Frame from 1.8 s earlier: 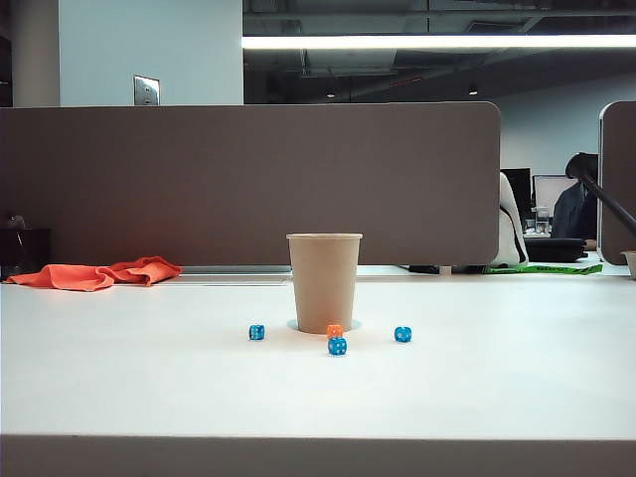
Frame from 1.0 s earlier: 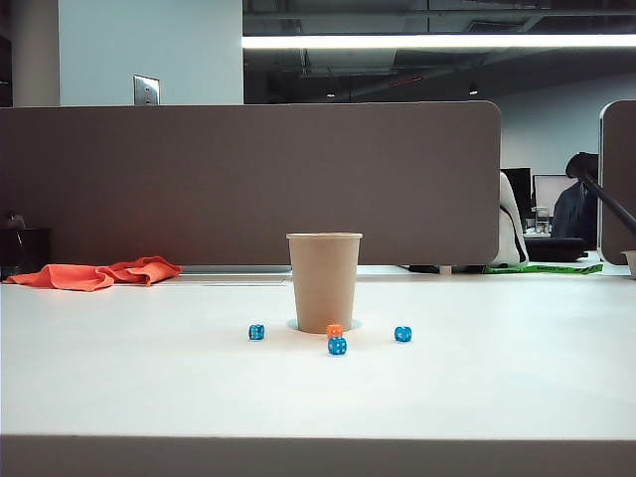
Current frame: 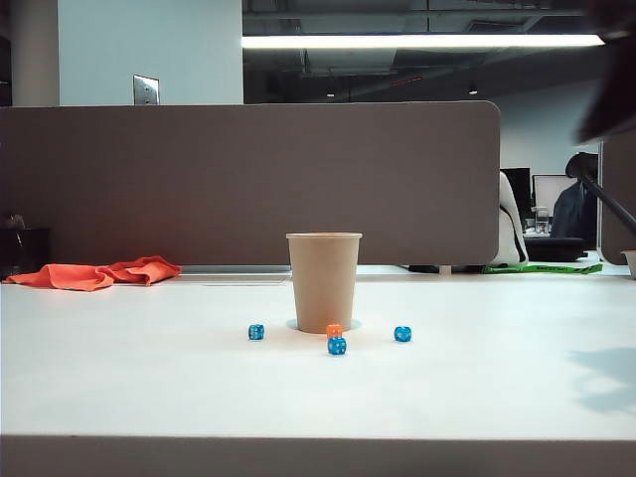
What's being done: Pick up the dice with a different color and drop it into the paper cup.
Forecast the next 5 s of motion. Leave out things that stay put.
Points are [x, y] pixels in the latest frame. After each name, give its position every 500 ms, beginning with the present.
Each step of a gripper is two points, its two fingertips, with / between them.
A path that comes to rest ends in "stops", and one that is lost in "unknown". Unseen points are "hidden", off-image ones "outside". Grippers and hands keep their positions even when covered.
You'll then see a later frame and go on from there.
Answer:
robot's left gripper: outside [2, 109]/[2, 109] [27, 62]/[27, 62] [43, 75]/[43, 75] [44, 74]/[44, 74] [43, 76]/[43, 76] [45, 74]/[45, 74] [45, 74]/[45, 74] [47, 70]/[47, 70] [49, 60]/[49, 60] [52, 54]/[52, 54]
robot's right gripper: [578, 137]/[578, 137] [416, 179]/[416, 179] [391, 192]/[391, 192] [382, 232]/[382, 232] [342, 260]/[342, 260] [328, 283]/[345, 285] [323, 290]/[349, 292] [325, 303]/[359, 303] [315, 291]/[350, 292] [312, 317]/[347, 317] [305, 308]/[339, 310]

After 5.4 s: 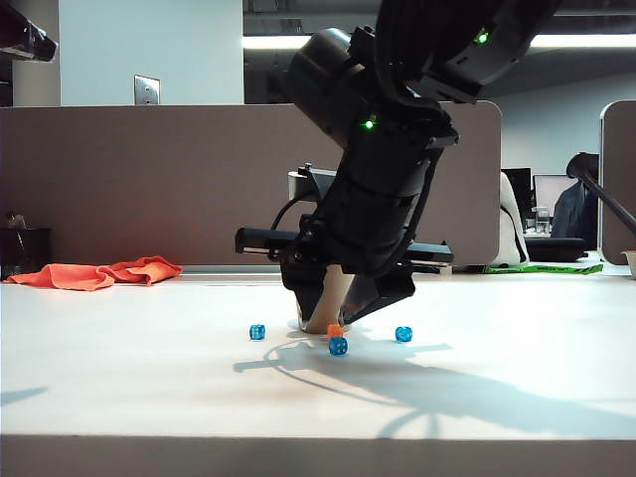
orange die: [335, 332] [333, 331] [331, 330] [316, 333] [313, 333] [310, 334] [307, 334] [302, 334] [268, 316] [257, 294] [249, 230]
robot's right gripper: [304, 325]/[338, 327] [303, 335]/[337, 337] [302, 323]/[335, 325] [299, 328]/[332, 330] [291, 331]/[324, 333] [291, 334]/[315, 336] [291, 336]/[307, 337] [292, 335]/[302, 336] [255, 319]/[265, 321] [243, 302]/[253, 304] [229, 225]/[239, 228]

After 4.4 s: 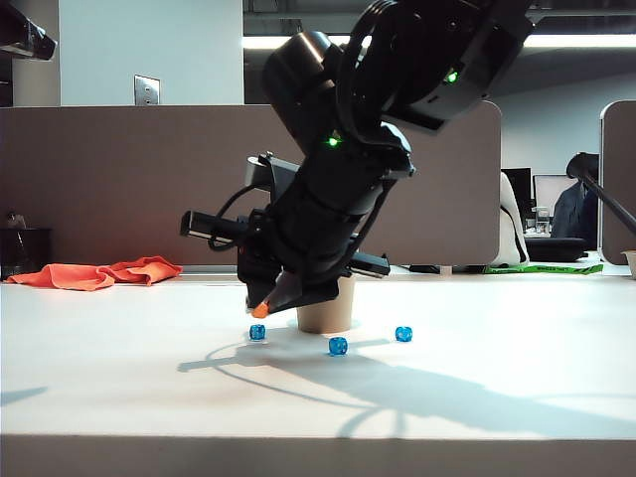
orange die: [259, 310] [251, 246] [242, 182] [275, 161] [312, 181] [317, 190] [320, 192] [322, 188] [324, 202] hidden hidden
robot's right gripper: [249, 311]/[259, 313] [228, 231]/[238, 235] [231, 177]/[241, 181] [266, 159]/[276, 162] [303, 177]/[312, 179] [308, 188]/[317, 190] [310, 196]/[319, 198] [312, 187]/[321, 188] [312, 198]/[322, 199] [304, 197]/[323, 201] [294, 147]/[298, 148]

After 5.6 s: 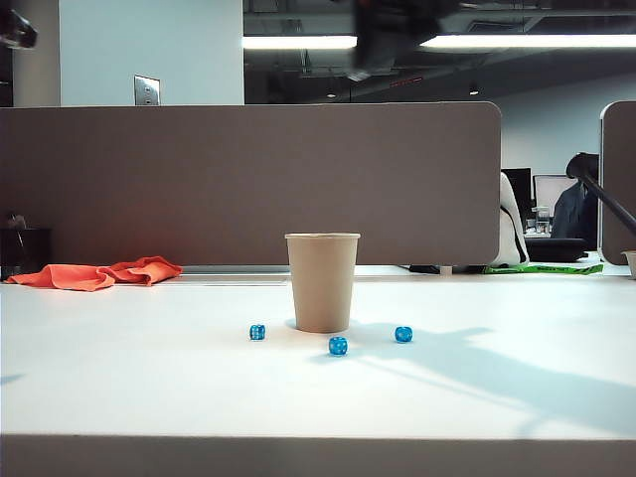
robot's left gripper: [28, 34]/[28, 34] outside outside outside outside outside outside outside outside outside outside
robot's right gripper: [358, 74]/[358, 74] [484, 86]/[484, 86] outside outside outside outside outside outside outside outside outside

